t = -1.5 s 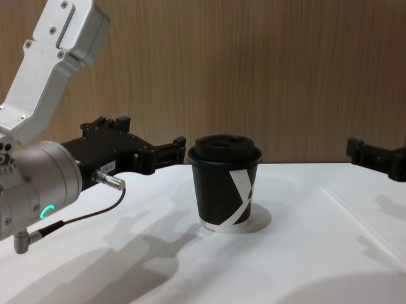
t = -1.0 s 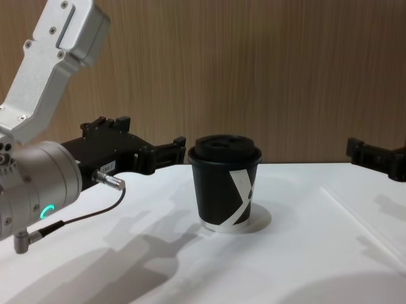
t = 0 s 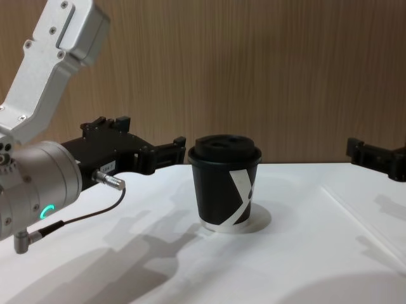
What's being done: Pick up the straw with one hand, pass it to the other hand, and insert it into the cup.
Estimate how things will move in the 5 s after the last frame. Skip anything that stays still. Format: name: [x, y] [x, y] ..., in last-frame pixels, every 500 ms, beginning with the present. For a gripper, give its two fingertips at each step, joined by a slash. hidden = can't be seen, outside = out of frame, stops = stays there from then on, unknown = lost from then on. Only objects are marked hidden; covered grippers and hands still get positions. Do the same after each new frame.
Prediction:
white straw: [364, 224] [364, 224] [364, 224] [364, 224] [364, 224] [364, 224] [364, 224] [364, 224] [358, 216] [351, 208] [345, 200]
right gripper: [350, 148]/[405, 165] [353, 155]/[405, 174] [355, 163]/[405, 183] [359, 181]/[405, 202] [366, 213]/[405, 238] [376, 230]/[405, 257] [375, 247]/[405, 275] [386, 249]/[405, 277] [384, 240]/[400, 262] [382, 231]/[394, 246] [380, 222]/[388, 231]

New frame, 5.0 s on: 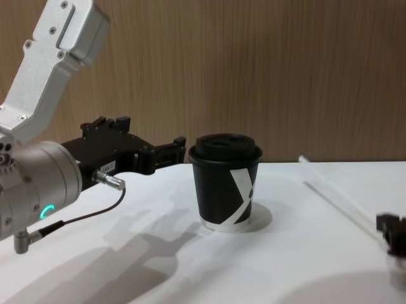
white straw: [345, 200] [339, 113] [332, 26] [320, 12] [292, 6] [265, 6] [254, 4] stops
left gripper: [125, 125]/[182, 148] [125, 125]/[182, 148] [125, 125]/[182, 148] [125, 125]/[182, 148] [125, 125]/[182, 148] [125, 125]/[182, 148] [127, 122]/[184, 143] [156, 84]/[213, 101] [176, 34]/[235, 46] [160, 23]/[221, 33] [153, 23]/[212, 31]
right gripper: [380, 222]/[388, 231] [373, 138]/[381, 146] [366, 54]/[374, 61] [327, 15]/[332, 20] [286, 0]/[291, 2] [259, 0]/[263, 0] [247, 0]/[251, 0] stops

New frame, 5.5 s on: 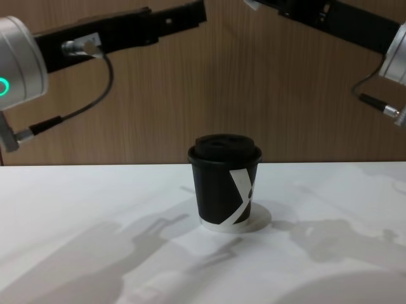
left gripper: [147, 16]/[202, 11] [140, 9]/[180, 0] [152, 6]/[184, 0] [165, 0]/[191, 0] [169, 0]/[194, 0] [178, 0]/[200, 0] [184, 0]/[206, 0] [189, 0]/[210, 0] [192, 0]/[211, 0] [195, 0]/[209, 0] [198, 0]/[206, 0]

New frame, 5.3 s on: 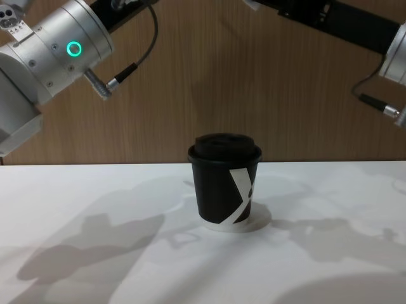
white straw: [251, 4] [239, 8] [227, 12] [225, 13] [224, 14] [219, 21] [218, 31] [221, 42] [224, 53] [224, 58] [221, 63]
left gripper: [200, 0]/[204, 0] [200, 0]/[204, 0] [200, 0]/[204, 0] [200, 0]/[204, 0] [202, 0]/[206, 0] [210, 0]/[214, 0] [219, 8]/[223, 8] [227, 21]/[231, 20] [235, 35]/[239, 33] [235, 41]/[240, 40] [233, 47]/[237, 46]

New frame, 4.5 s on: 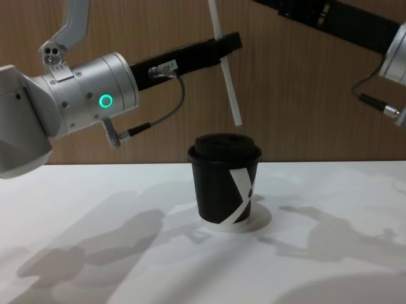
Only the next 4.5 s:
white straw: [224, 58] [221, 63] [221, 68] [221, 72] [221, 73] [224, 75] [234, 86] [240, 98] [244, 110] [248, 122]
left gripper: [235, 41]/[240, 40] [233, 47]/[237, 46] [233, 55]/[237, 53] [234, 61]/[238, 59] [234, 62]/[238, 61] [235, 62]/[240, 61] [246, 74]/[251, 73] [233, 77]/[248, 75] [214, 78]/[241, 73] [195, 79]/[234, 72]
right gripper: [247, 0]/[254, 0] [247, 0]/[254, 0] [247, 0]/[254, 0] [247, 0]/[254, 0] [247, 0]/[254, 0] [247, 0]/[254, 0] [247, 0]/[254, 0] [254, 0]/[262, 0] [263, 0]/[272, 0] [272, 0]/[283, 0]

